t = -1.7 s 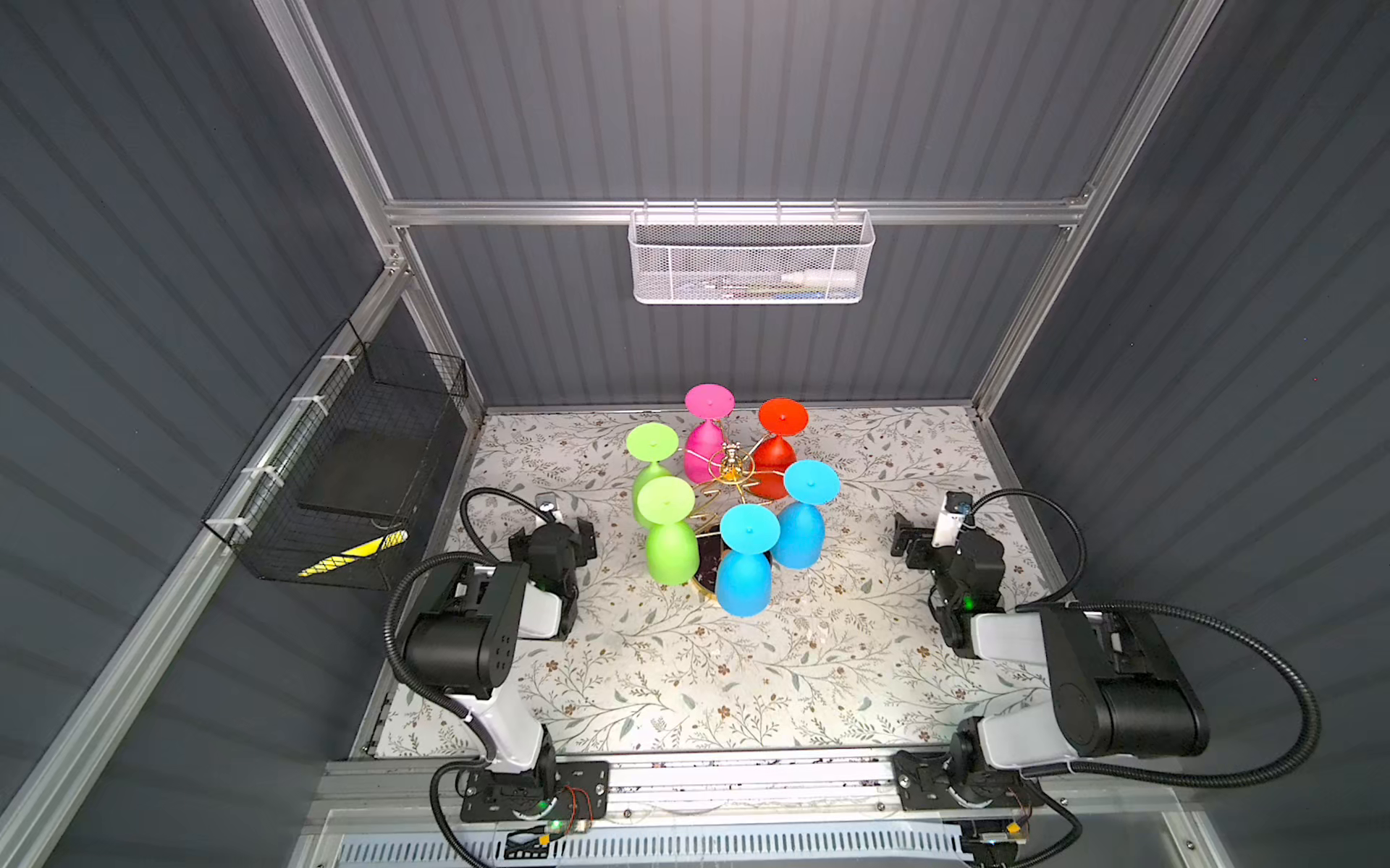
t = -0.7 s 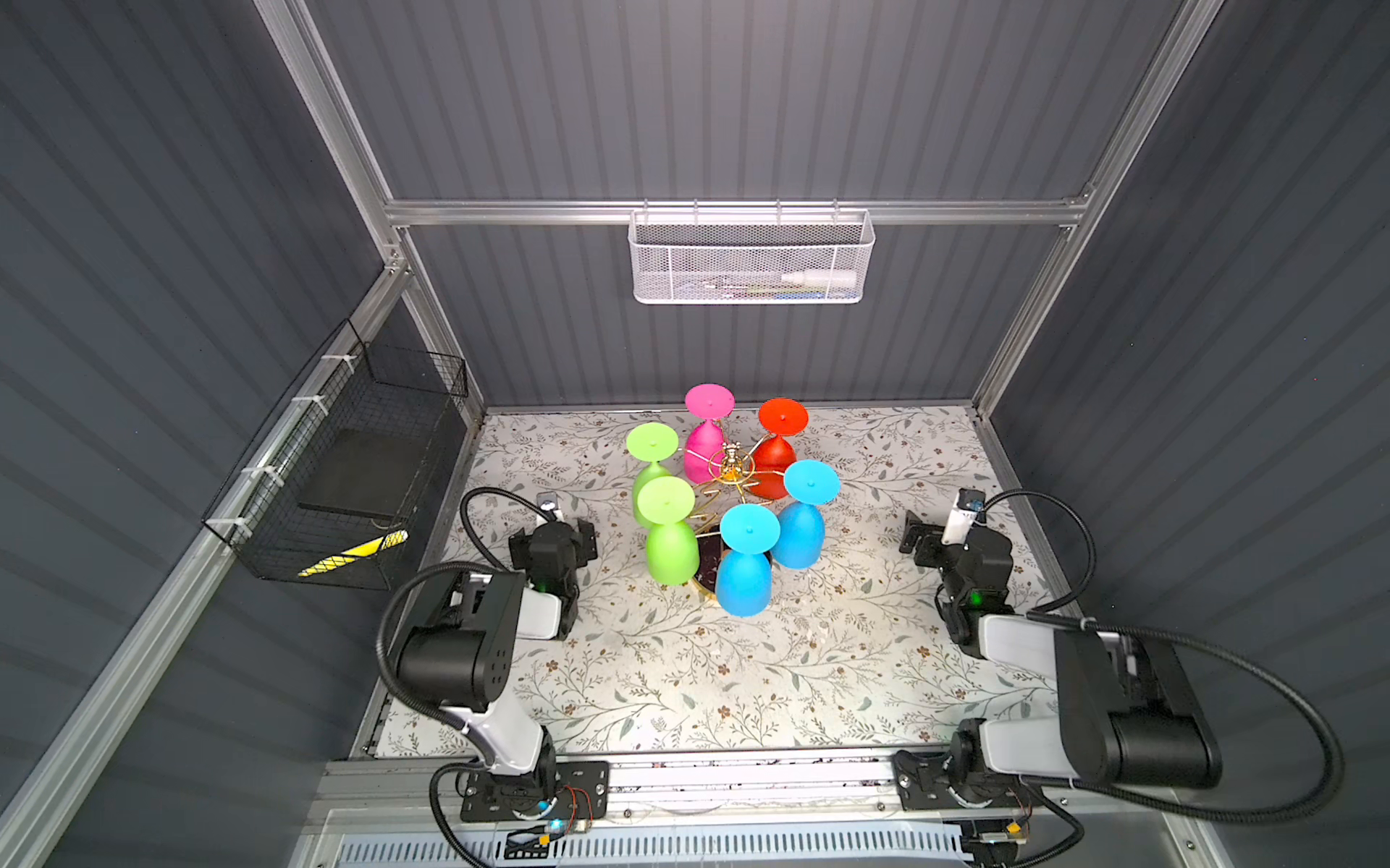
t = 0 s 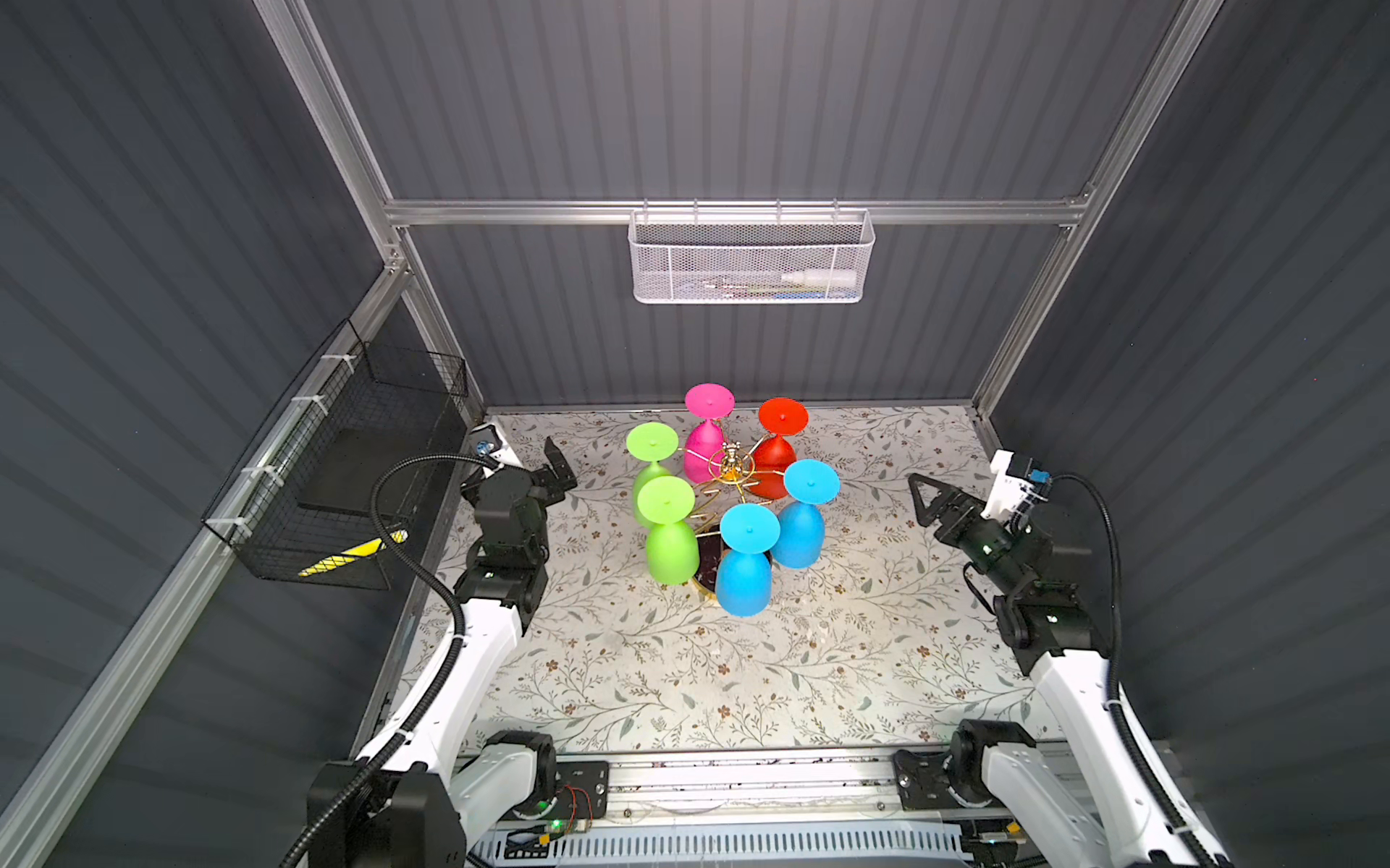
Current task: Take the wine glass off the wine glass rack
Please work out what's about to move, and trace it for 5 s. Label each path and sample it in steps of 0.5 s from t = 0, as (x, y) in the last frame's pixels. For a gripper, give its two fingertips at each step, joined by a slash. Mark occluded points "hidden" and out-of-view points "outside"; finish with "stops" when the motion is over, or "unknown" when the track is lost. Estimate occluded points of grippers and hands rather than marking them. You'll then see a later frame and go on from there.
blue wine glass: (804, 516) (804, 516) (804, 516) (804, 516) (805, 504) (799, 499) (787, 504) (788, 513) (799, 521) (845, 521) (892, 458)
robot's left gripper: (489, 463)/(547, 441) (489, 451)/(548, 429) (492, 453)/(551, 431) (493, 454)/(553, 433) (493, 455)/(552, 434) (491, 454)/(551, 432) (490, 454)/(549, 432) (490, 454)/(549, 431) (490, 453)/(549, 431) (479, 435)/(544, 418) (555, 411)/(615, 433)
robot's right gripper: (913, 476)/(942, 487) (868, 476)/(880, 487) (829, 476)/(838, 486) (831, 474)/(834, 477) (833, 471)/(833, 471) (829, 465)/(829, 465) (808, 468)/(808, 468) (809, 476)/(809, 476) (826, 489)/(826, 489) (870, 493)/(870, 493) (924, 443)/(925, 443)

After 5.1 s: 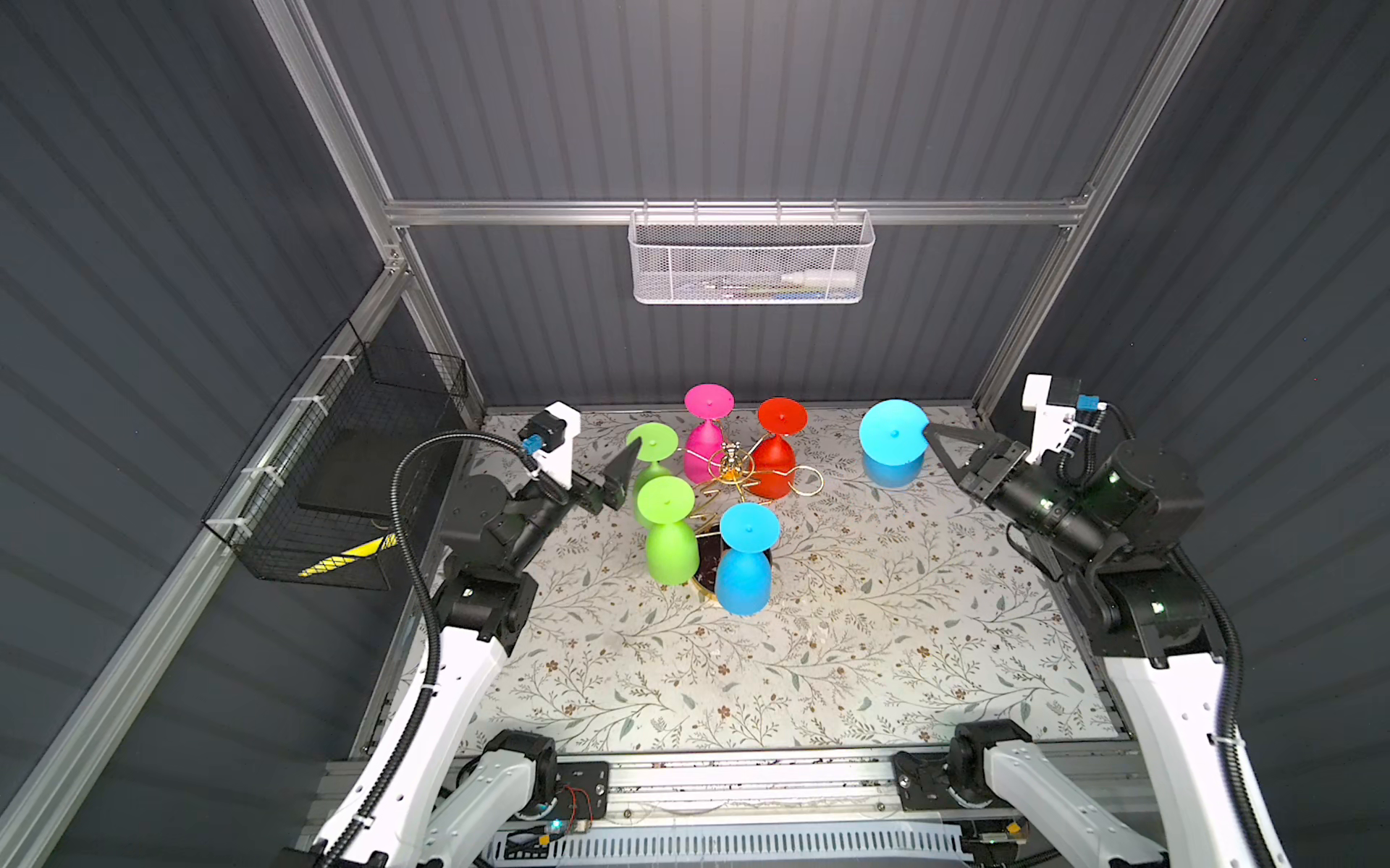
blue wine glass: (893, 445) (843, 432) (800, 421) (786, 423) (784, 423) (762, 413) (741, 405) (743, 413) stops
robot's left gripper: (581, 410)/(638, 440) (717, 409)/(757, 460) (749, 401)/(787, 457) (750, 392)/(792, 451) (754, 396)/(789, 445) (723, 402)/(763, 445) (713, 415)/(751, 451) (712, 437)/(745, 469) stops
robot's right gripper: (924, 432)/(924, 432) (892, 401)/(892, 401) (849, 411)/(849, 411) (837, 411)/(837, 411) (834, 412)/(834, 412) (855, 413)/(858, 414) (905, 397)/(937, 389) (861, 396)/(893, 365) (778, 407)/(811, 358) (765, 386)/(796, 346) (764, 379)/(787, 348)

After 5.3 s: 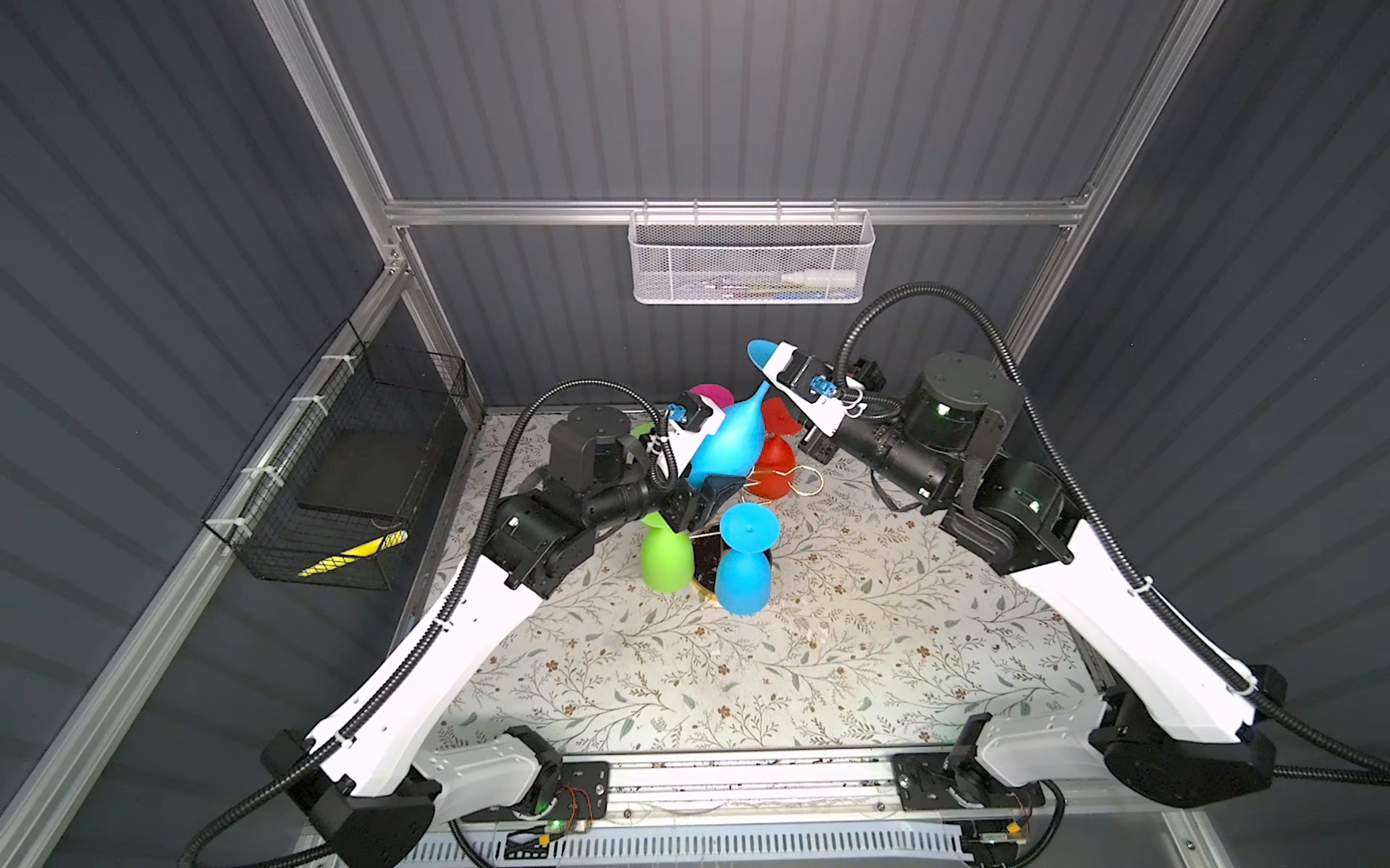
blue wine glass: (741, 421) (741, 424) (759, 419) (778, 430) (766, 451) (745, 438) (672, 412) (571, 386) (563, 425) (572, 459) (575, 478)
robot's left gripper: (711, 444)/(743, 478) (700, 444)/(739, 486) (676, 435)/(728, 488) (685, 426)/(723, 463) (720, 433)/(735, 450) (716, 432)/(717, 433) (620, 351)/(622, 351) (534, 381)/(535, 381) (532, 431)/(533, 431) (547, 467)/(548, 467) (549, 481)/(552, 481)
robot's right gripper: (765, 371)/(775, 358) (778, 364)/(781, 361) (828, 350)/(830, 348) (853, 379)/(854, 378) (824, 400)/(826, 398) (820, 412)/(844, 394) (843, 422)/(897, 397) (871, 447)/(933, 427) (874, 478)/(936, 459) (874, 492)/(935, 473) (864, 492)/(923, 474)

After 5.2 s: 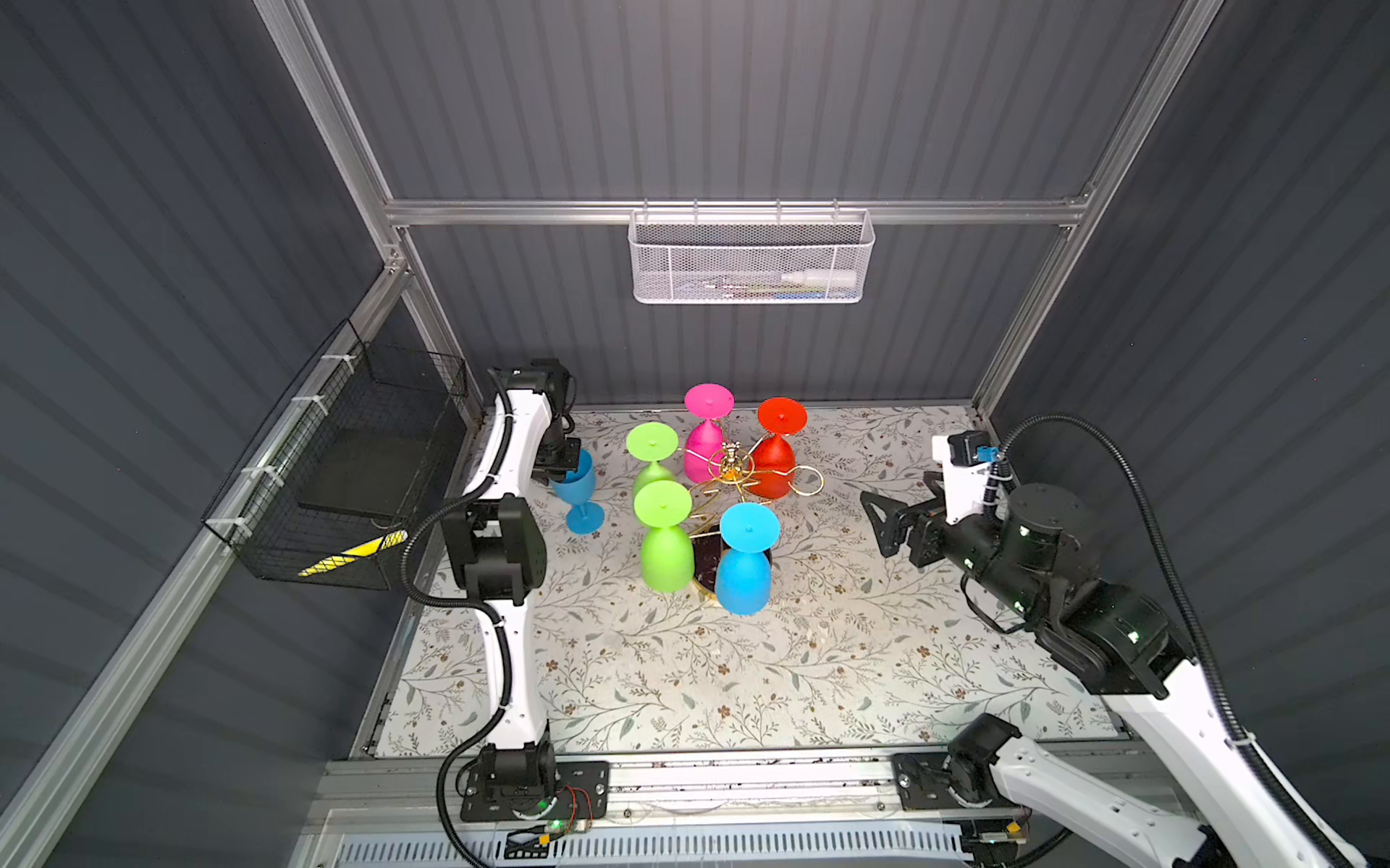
blue wine glass: (745, 562) (745, 562) (745, 562) (745, 562) (745, 562) (745, 562) (745, 562) (750, 553) (751, 547) (749, 540) (747, 529)
robot's left gripper: (547, 483)/(556, 483) (536, 478)/(566, 479) (520, 439)/(561, 438) (507, 407)/(553, 405) (491, 394)/(552, 393) (488, 397)/(551, 396) (487, 399)/(551, 398) (485, 399)/(550, 398) (482, 400)/(548, 399) (482, 402)/(549, 401) (489, 410)/(553, 409)
robot's right gripper: (863, 492)/(922, 474) (859, 493)/(918, 475) (856, 488)/(911, 470) (833, 494)/(875, 479) (804, 512)/(822, 514) (774, 519)/(785, 526) (757, 522)/(764, 527) (760, 521)/(761, 521) (761, 521)/(761, 522) (760, 517)/(761, 517) (757, 511)/(758, 511)

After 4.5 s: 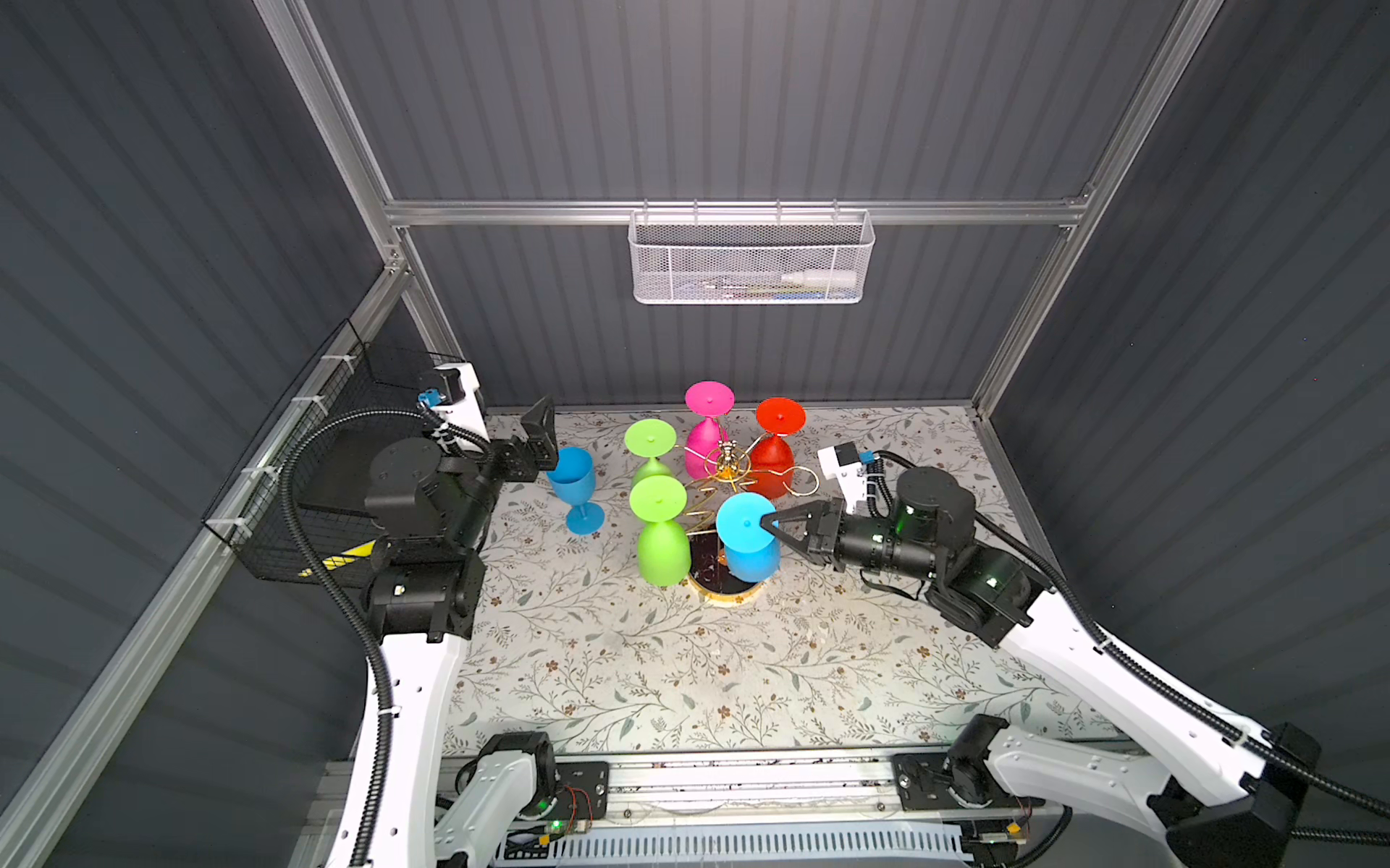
blue wine glass: (749, 540) (747, 529) (742, 520) (735, 513) (727, 511) (719, 528) (741, 546) (785, 536) (792, 501) (795, 467) (780, 449)
robot's left gripper: (482, 402)/(549, 401) (489, 410)/(553, 409) (489, 414)/(554, 413) (487, 415)/(553, 415) (486, 417)/(553, 417) (483, 418)/(551, 418) (489, 419)/(553, 416) (538, 403)/(583, 405) (628, 398)/(642, 410) (694, 418)/(700, 434) (748, 447)/(750, 461)
robot's right gripper: (760, 517)/(761, 517) (757, 511)/(758, 511) (754, 497)/(754, 497) (745, 491)/(746, 491) (734, 483)/(734, 483) (721, 503)/(721, 503) (741, 529)/(742, 529) (802, 526)/(802, 526) (822, 487)/(823, 487) (800, 466)/(801, 466) (784, 450)/(785, 449)

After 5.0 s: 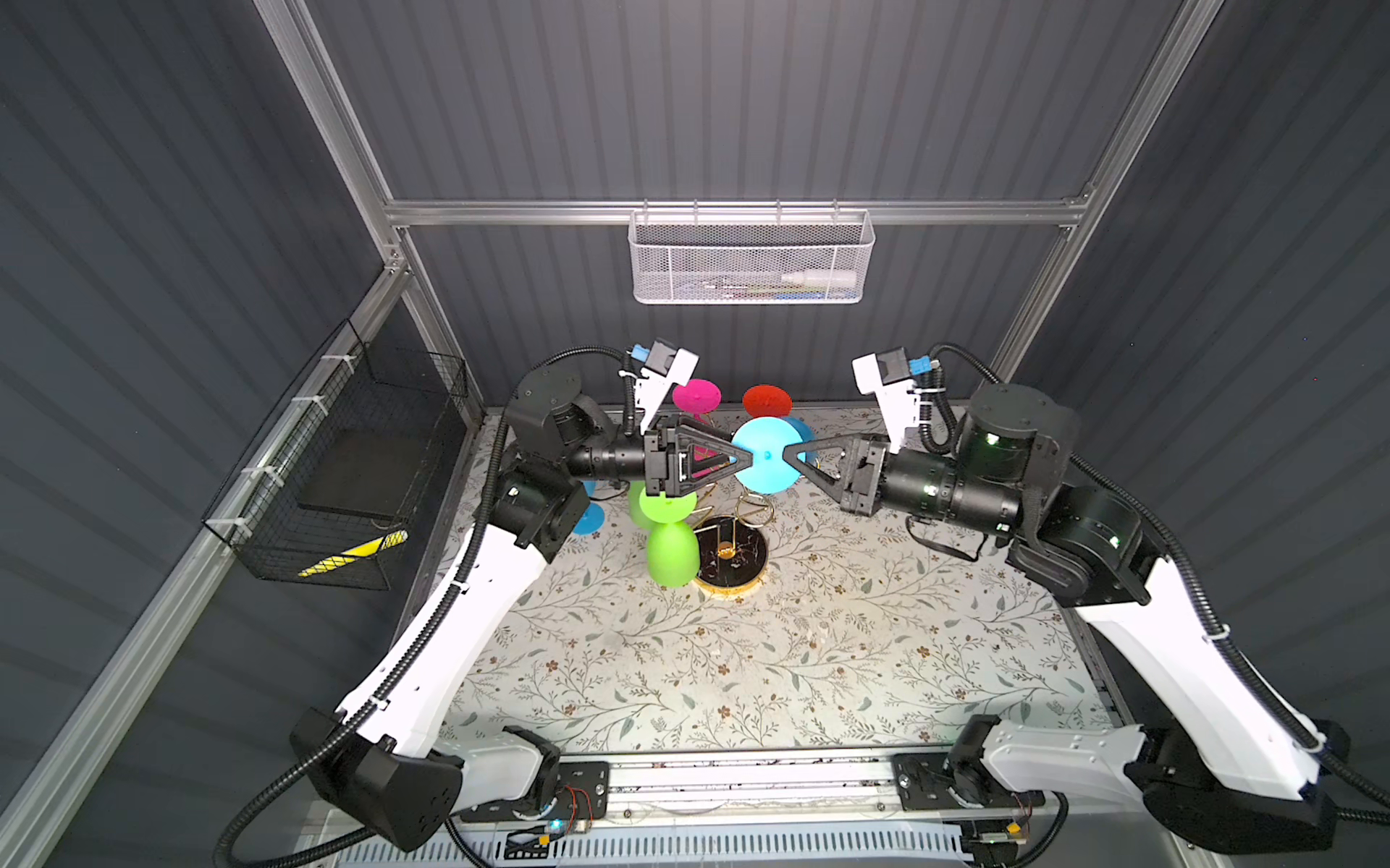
blue wine glass: (780, 449) (771, 436) (782, 419) (784, 425) (785, 424) (786, 423) (786, 424) (786, 425) (798, 432) (810, 444) (801, 457)
robot's left gripper: (748, 448)/(750, 461) (765, 461)/(765, 461) (762, 457)/(762, 458) (767, 456)/(767, 456) (768, 454)/(768, 454) (769, 450)/(769, 450) (768, 445)/(768, 445) (769, 439)/(768, 439) (753, 431)/(749, 462) (662, 407)/(701, 456) (667, 391)/(699, 430)
robot's right gripper: (784, 450)/(785, 449) (784, 446)/(784, 446) (871, 476)/(899, 450) (819, 476)/(879, 417) (794, 458)/(843, 390) (770, 452)/(807, 382) (763, 445)/(796, 380) (764, 446)/(793, 389) (769, 465)/(796, 415) (789, 474)/(818, 437) (782, 478)/(810, 449)

